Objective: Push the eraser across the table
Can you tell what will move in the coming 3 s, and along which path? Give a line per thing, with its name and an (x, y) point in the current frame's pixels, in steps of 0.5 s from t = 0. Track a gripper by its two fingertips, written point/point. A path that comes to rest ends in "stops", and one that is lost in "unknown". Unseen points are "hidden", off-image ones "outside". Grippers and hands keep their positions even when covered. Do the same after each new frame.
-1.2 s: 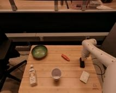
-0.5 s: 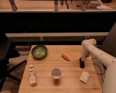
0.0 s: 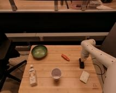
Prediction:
black eraser: (82, 63) (82, 63) (81, 63) (81, 64) (80, 64) (79, 64) (78, 64)
robot's right gripper: (81, 60)/(81, 60) (81, 60)/(81, 60) (81, 60)/(81, 60) (81, 60)/(81, 60) (80, 61)/(79, 60) (78, 61)/(78, 60) (77, 61)/(77, 60)

